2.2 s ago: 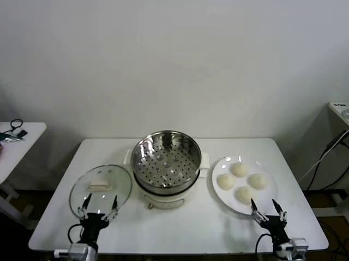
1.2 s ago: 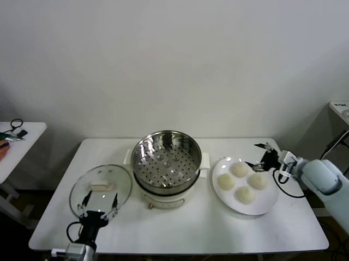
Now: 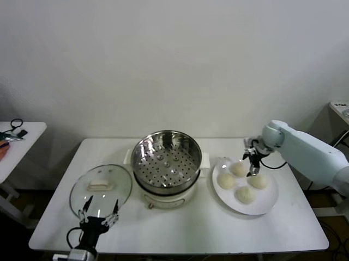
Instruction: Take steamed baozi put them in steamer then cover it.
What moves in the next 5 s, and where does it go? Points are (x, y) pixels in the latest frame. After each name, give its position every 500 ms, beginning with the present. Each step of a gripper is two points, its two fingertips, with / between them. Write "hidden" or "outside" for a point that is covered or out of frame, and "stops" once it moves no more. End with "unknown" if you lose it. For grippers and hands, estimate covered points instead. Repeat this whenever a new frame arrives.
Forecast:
white baozi: (240, 170) (240, 169) (236, 164) (223, 142) (188, 133) (169, 145) (166, 150) stops
robot's left gripper: (94, 194)/(119, 198) (95, 194)/(120, 198) (94, 194)/(119, 197) (95, 192)/(119, 196) (94, 189)/(119, 193) (94, 188)/(119, 192) (95, 187)/(120, 191) (95, 186)/(120, 190) (97, 185)/(122, 189) stops
robot's right gripper: (245, 162)/(248, 179) (241, 163)/(244, 179) (239, 162)/(241, 174) (216, 129)/(224, 142) (172, 135)/(189, 141) (163, 148)/(179, 150) (160, 151)/(176, 153) (165, 142)/(184, 146) (203, 121)/(217, 137) (233, 155)/(240, 174) (232, 169)/(236, 187)

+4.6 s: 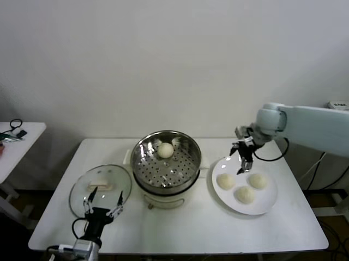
white baozi: (226, 181) (226, 181) (225, 181) (227, 178) (221, 159) (195, 141) (160, 149) (149, 161) stops
robot's right gripper: (234, 159)/(240, 178) (231, 170)/(235, 188) (228, 173)/(231, 191) (228, 173)/(230, 188) (228, 154)/(231, 168) (189, 127)/(192, 143) (157, 146)/(160, 162) (150, 154)/(152, 169) (152, 149)/(155, 168) (199, 139)/(204, 159) (244, 168)/(249, 188)

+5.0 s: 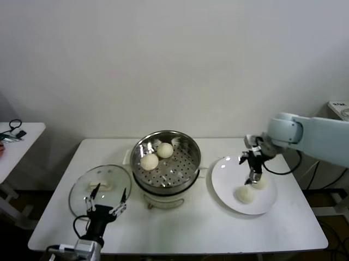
white baozi: (245, 195) (245, 195) (247, 194) (245, 186) (219, 162) (179, 141) (168, 162) (165, 178) stops
robot's right gripper: (244, 168)/(249, 188) (248, 182)/(252, 201) (245, 186)/(249, 205) (244, 184)/(248, 200) (225, 143)/(233, 158) (169, 141)/(186, 151) (158, 168)/(176, 173) (158, 179)/(177, 182) (171, 159)/(192, 167) (236, 146)/(250, 163) (261, 163)/(268, 181)

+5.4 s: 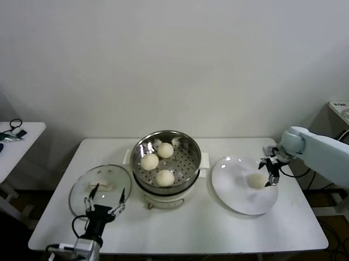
white baozi: (258, 181) (257, 178) (254, 166) (216, 135) (187, 149) (184, 158) (183, 163) stops
robot's left gripper: (100, 182)/(125, 187) (99, 182)/(124, 187) (99, 182)/(124, 187) (99, 180)/(124, 185) (97, 180)/(123, 184) (97, 179)/(123, 184) (97, 179)/(123, 183) (99, 177)/(124, 181) (103, 174)/(128, 180) (101, 177)/(126, 183) (86, 171)/(110, 180)
robot's right gripper: (262, 170)/(268, 188) (260, 175)/(264, 189) (256, 160)/(260, 174) (216, 129)/(221, 145) (189, 143)/(194, 158) (186, 154)/(191, 168) (181, 151)/(186, 169) (185, 121)/(182, 140) (228, 103)/(213, 117) (261, 132)/(243, 140) (263, 186)/(244, 190)

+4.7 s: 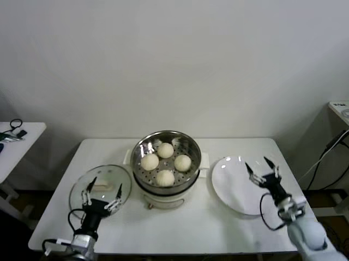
glass lid with white handle: (101, 192) (101, 192) (101, 192) (101, 192) (99, 191) (96, 188) (87, 170) (110, 161) (142, 156) (163, 153) (166, 155)
robot's left gripper: (98, 176)/(123, 183) (85, 172)/(105, 182) (90, 176)/(100, 187) (91, 172)/(98, 183) (94, 174)/(97, 180) (94, 175)/(95, 176) (80, 156)/(81, 157) (87, 137)/(88, 139) (131, 134)/(132, 135) (160, 134)/(160, 135) (163, 137)/(163, 139)
robot's right gripper: (263, 159)/(244, 165) (265, 193)/(245, 196) (270, 200)/(249, 201) (274, 202)/(252, 203) (273, 203)/(251, 204) (273, 201)/(251, 202) (275, 199)/(253, 199) (274, 196)/(252, 197) (273, 194)/(251, 195) stops

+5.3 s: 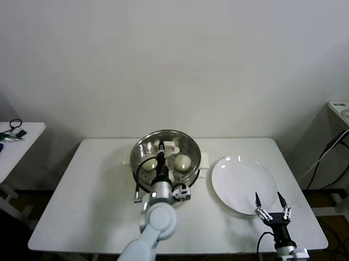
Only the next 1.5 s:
robot's left gripper: (162, 139)/(163, 141) (163, 141)/(163, 142) (163, 140)/(164, 144) (158, 136)/(163, 149)

